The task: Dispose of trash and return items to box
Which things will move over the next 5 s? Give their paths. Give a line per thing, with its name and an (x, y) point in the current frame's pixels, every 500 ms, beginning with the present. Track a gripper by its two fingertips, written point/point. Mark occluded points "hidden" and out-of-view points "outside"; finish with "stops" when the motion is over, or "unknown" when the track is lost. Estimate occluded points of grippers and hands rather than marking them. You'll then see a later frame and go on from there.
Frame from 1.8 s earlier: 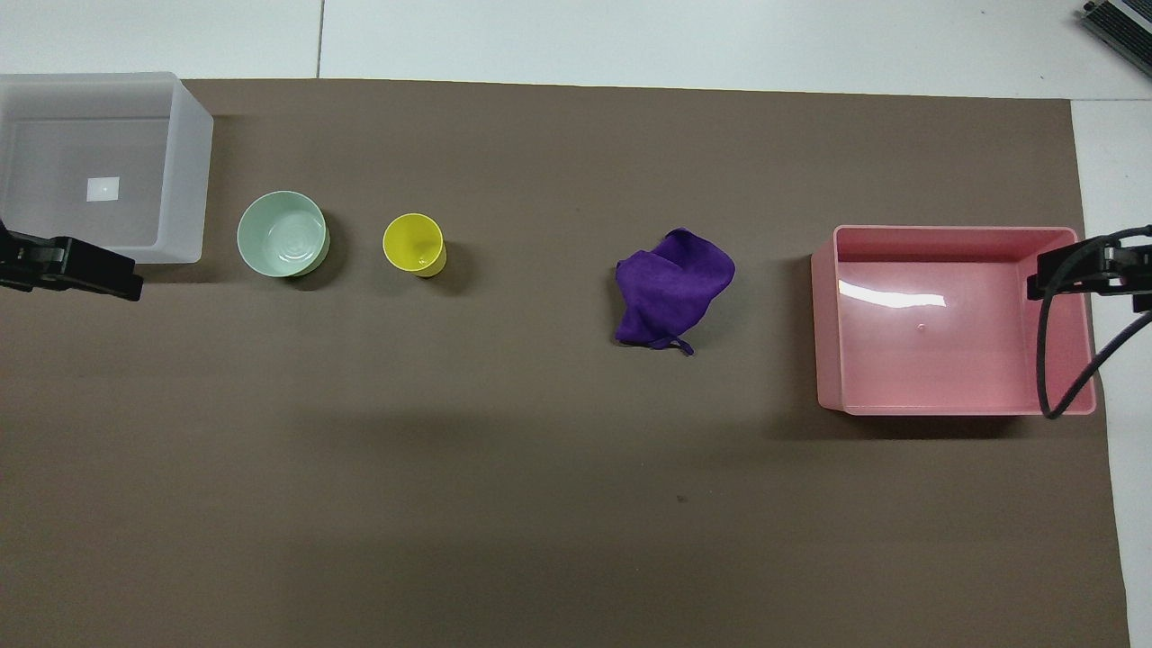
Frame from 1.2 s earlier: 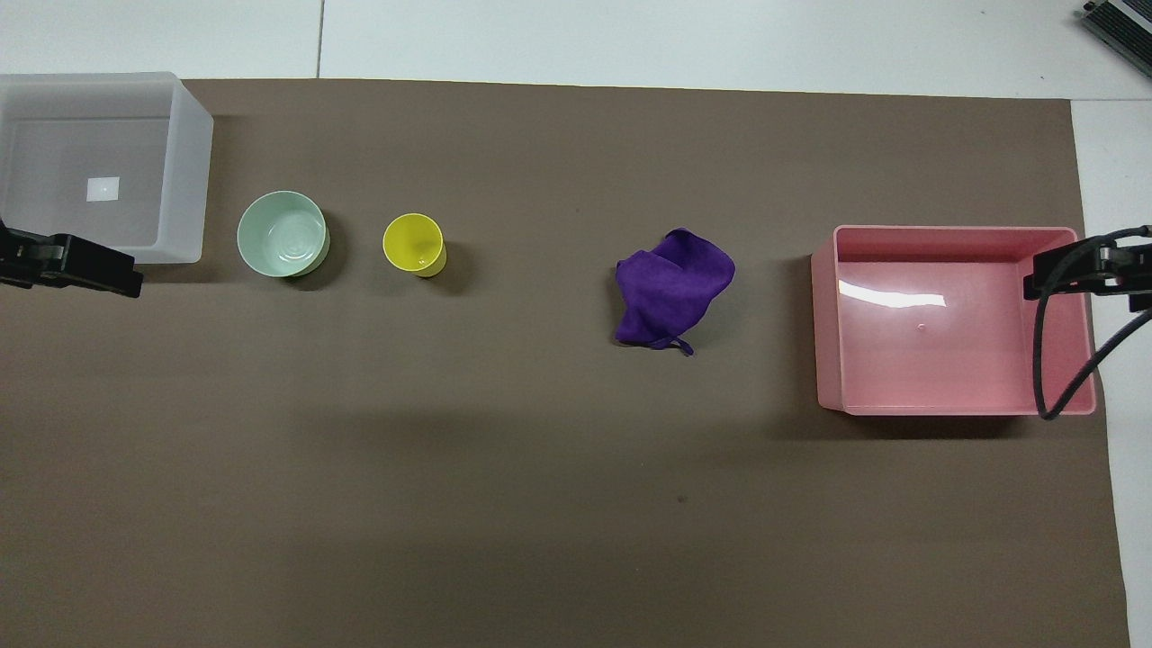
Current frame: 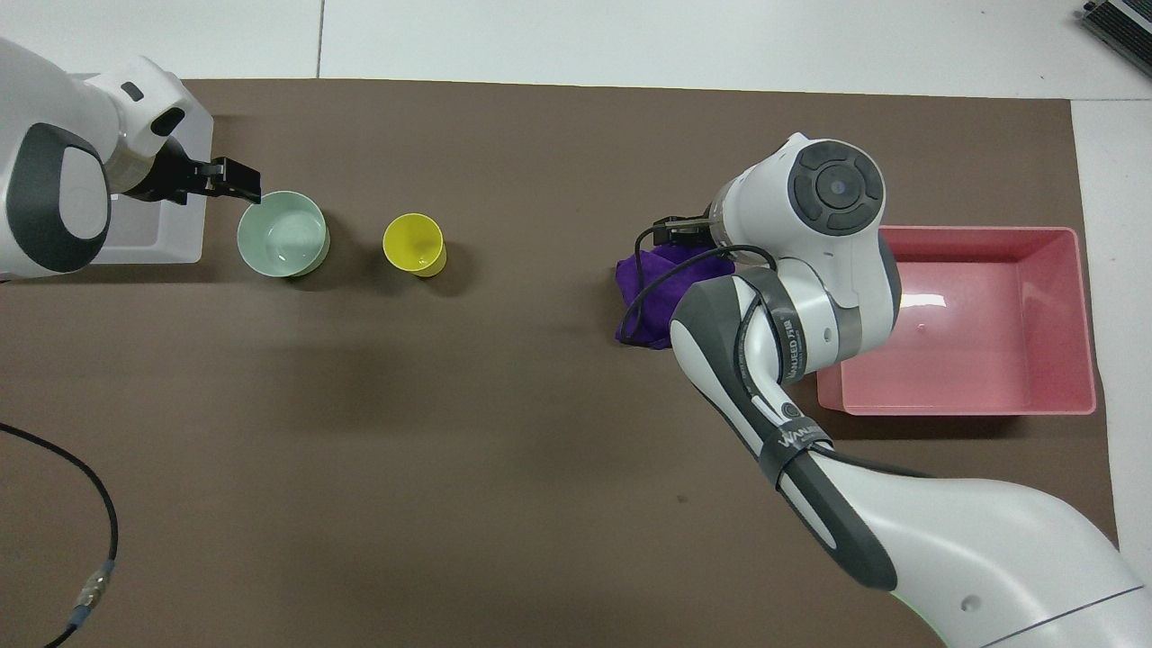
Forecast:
mint green bowl: (283, 234) (283, 234) (288, 222) (282, 203) (235, 168) (95, 130) (90, 145) (90, 160) (96, 169) stops
purple cloth: (671, 288) (671, 288) (673, 289) (676, 290) (682, 288) (832, 262) (917, 283) (951, 310) (919, 336) stops
robot's left gripper: (253, 191)/(185, 193) (277, 198)/(215, 201) (274, 224)/(242, 226) (243, 198)/(241, 198) (124, 138)/(122, 139) (52, 138)/(50, 139) (42, 151)/(40, 152) (55, 162)/(39, 167) (74, 133)/(11, 138) (222, 162)/(153, 155) (373, 224)/(317, 220)
robot's right gripper: (737, 238)/(670, 239) (708, 270)/(646, 277) (695, 286)/(648, 294) (674, 297)/(671, 298) (697, 275)/(693, 275) (864, 240)/(859, 240) (1002, 261)/(997, 261) (942, 315)/(938, 314) (945, 321)/(934, 319) (960, 308)/(896, 297) (1016, 297)/(933, 281)

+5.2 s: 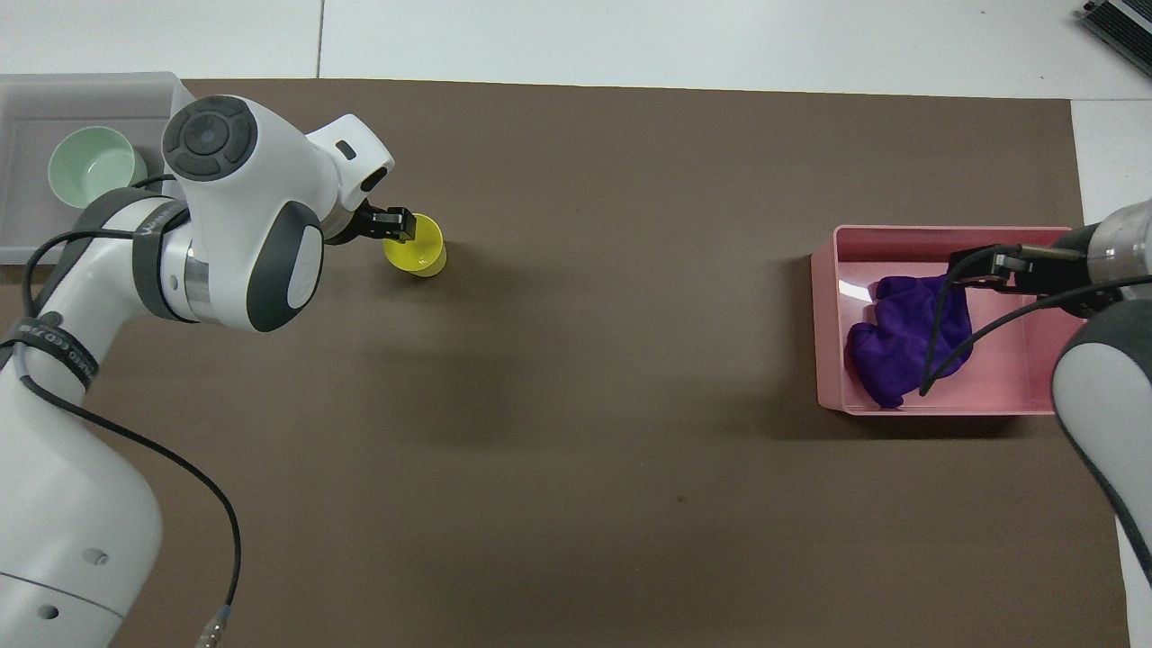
yellow cup: (416, 245) (412, 243) (350, 212) (263, 178) (138, 159) (71, 153) (84, 158) stops
robot's left gripper: (400, 233)/(347, 230) (393, 249)/(390, 249) (295, 203)/(292, 204) (111, 157)/(108, 158) (40, 158)/(37, 160) (34, 159)/(31, 160) (56, 161)/(39, 168) (54, 125)/outside (80, 144)/outside (131, 258)/(36, 243) (115, 293)/(19, 279)
robot's right gripper: (1053, 295)/(965, 277) outside/(1069, 291) outside/(1076, 306) outside/(1057, 312) (1149, 327)/(1043, 314) stops

